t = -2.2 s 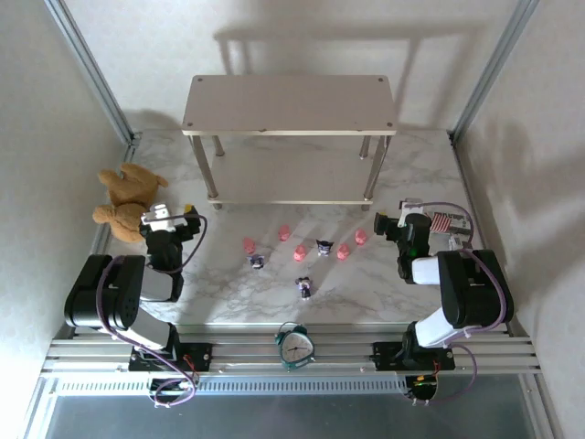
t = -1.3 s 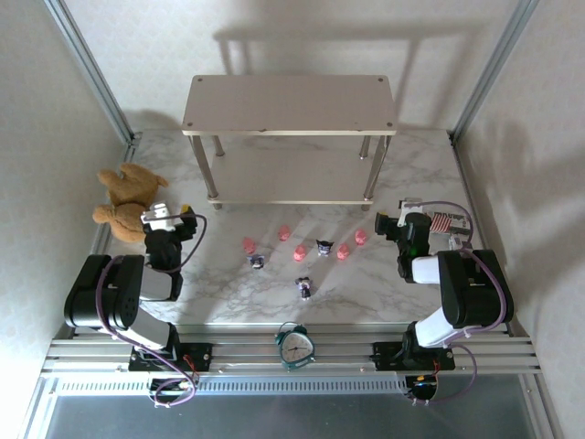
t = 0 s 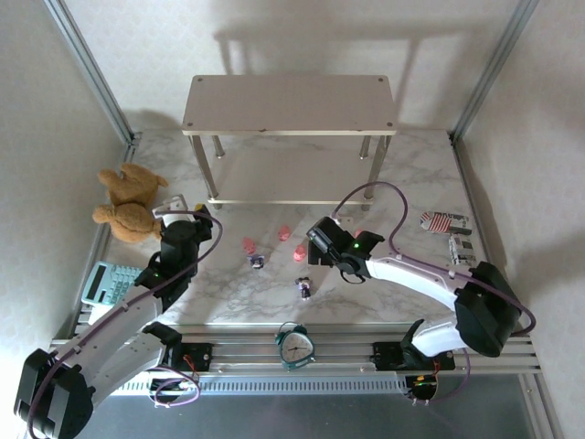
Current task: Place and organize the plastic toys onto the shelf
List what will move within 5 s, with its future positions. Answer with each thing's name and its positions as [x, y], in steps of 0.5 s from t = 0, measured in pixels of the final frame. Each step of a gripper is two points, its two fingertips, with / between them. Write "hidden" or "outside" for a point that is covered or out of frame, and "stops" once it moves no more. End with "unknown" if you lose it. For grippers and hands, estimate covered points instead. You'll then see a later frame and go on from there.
robot's right gripper: [318, 251]/[350, 252] [310, 245]/[340, 247] [309, 241]/[335, 244] [310, 244]/[334, 246] [314, 243]/[332, 245] [315, 240]/[330, 242] [321, 229]/[335, 229] [326, 197]/[341, 197] [324, 189]/[338, 189] [320, 185]/[334, 185] [319, 183]/[333, 183]

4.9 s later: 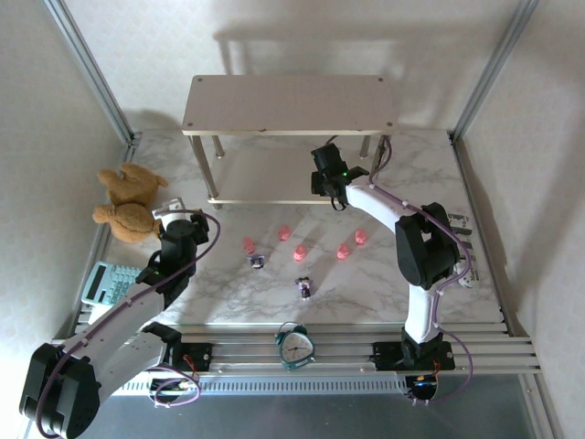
robot's right gripper: [319, 183]/[333, 183] [319, 182]/[333, 182] [317, 182]/[334, 182] [314, 183]/[338, 183] [320, 189]/[346, 190] [338, 191]/[347, 192] [336, 196]/[345, 196] [335, 194]/[344, 195] [336, 191]/[344, 192] stops

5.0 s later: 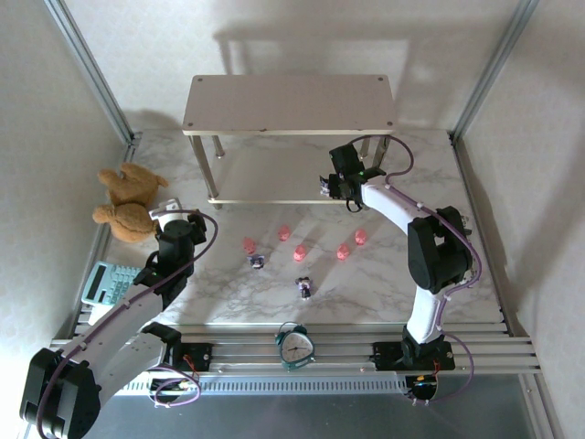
robot's left gripper: [171, 218]/[191, 211] [171, 218]/[191, 211] [172, 218]/[191, 212] [172, 218]/[191, 212] [186, 221]/[205, 216] [194, 229]/[214, 224] [191, 225]/[210, 221] [191, 226]/[210, 222] [191, 226]/[210, 221] [191, 225]/[210, 221] [191, 220]/[211, 215]
robot's right gripper: [338, 188]/[347, 189] [338, 187]/[348, 188] [338, 187]/[350, 188] [338, 186]/[356, 188] [346, 197]/[367, 199] [313, 258]/[336, 254] [300, 283]/[323, 279] [300, 289]/[318, 286] [302, 288]/[312, 286] [292, 255]/[302, 253] [285, 207]/[295, 206]

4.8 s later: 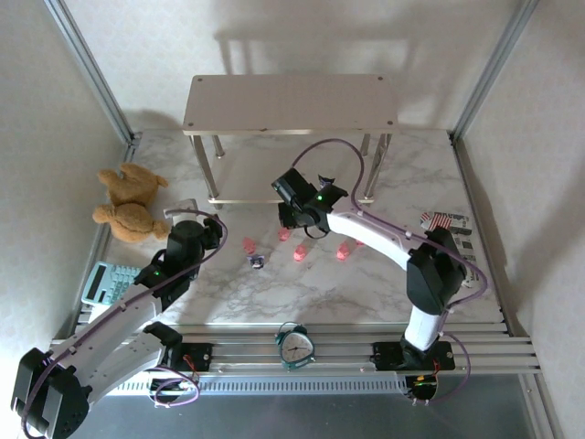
robot's left gripper: [191, 220]/[211, 216] [191, 220]/[211, 215] [191, 220]/[211, 216] [192, 218]/[212, 214] [192, 218]/[212, 214] [192, 219]/[212, 214] [192, 219]/[212, 214] [190, 219]/[211, 215] [202, 223]/[224, 221] [228, 239]/[248, 240] [238, 252]/[258, 254]
robot's right gripper: [288, 216]/[297, 215] [287, 198]/[296, 197] [287, 190]/[297, 189] [289, 186]/[298, 186] [289, 187]/[298, 187] [287, 186]/[298, 186] [285, 186]/[300, 186] [284, 188]/[304, 188] [290, 198]/[312, 198] [306, 231]/[330, 228] [318, 233]/[343, 231]

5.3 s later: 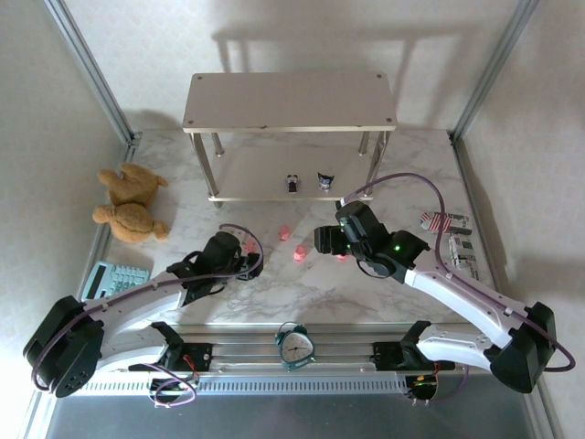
robot's left gripper: [239, 255]/[259, 258] [240, 258]/[260, 261] [244, 256]/[262, 259] [247, 255]/[265, 258] [251, 256]/[266, 259] [254, 256]/[266, 258] [258, 239]/[269, 242] [251, 192]/[263, 195] [246, 186]/[257, 188] [250, 183]/[260, 185] [251, 179]/[261, 182]

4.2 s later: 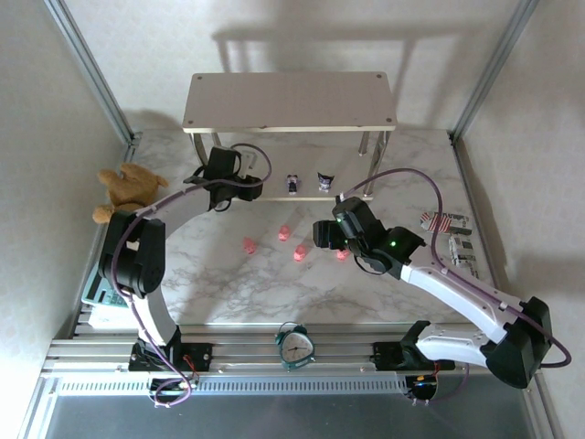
robot's left gripper: [248, 184]/[259, 186] [249, 182]/[260, 184] [251, 179]/[261, 182] [250, 182]/[262, 185] [249, 182]/[262, 185] [248, 182]/[264, 185] [247, 181]/[264, 185] [245, 176]/[263, 180] [239, 169]/[257, 173] [244, 202]/[261, 206] [230, 222]/[244, 223]
robot's right gripper: [320, 228]/[347, 227] [319, 227]/[346, 226] [319, 227]/[346, 226] [319, 227]/[346, 226] [318, 227]/[345, 226] [319, 227]/[345, 226] [319, 227]/[346, 226] [318, 227]/[347, 226] [321, 226]/[350, 225] [348, 235]/[377, 237] [361, 243]/[379, 244]

